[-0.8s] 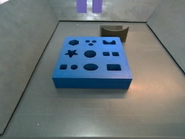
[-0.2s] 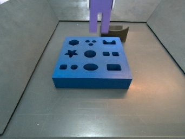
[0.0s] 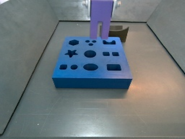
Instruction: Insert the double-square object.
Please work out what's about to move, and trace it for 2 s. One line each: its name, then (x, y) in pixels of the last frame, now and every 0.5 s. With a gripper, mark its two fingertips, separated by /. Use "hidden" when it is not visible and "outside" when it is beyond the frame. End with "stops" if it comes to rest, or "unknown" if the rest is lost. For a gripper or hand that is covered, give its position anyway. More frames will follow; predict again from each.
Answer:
purple double-square peg: (101, 19) (105, 35) (112, 39) (114, 39) (113, 41)
robot gripper: (89, 17)/(112, 17) (95, 35)/(116, 36) (102, 40)/(122, 41) (104, 39)/(125, 40) (103, 41)/(123, 42)

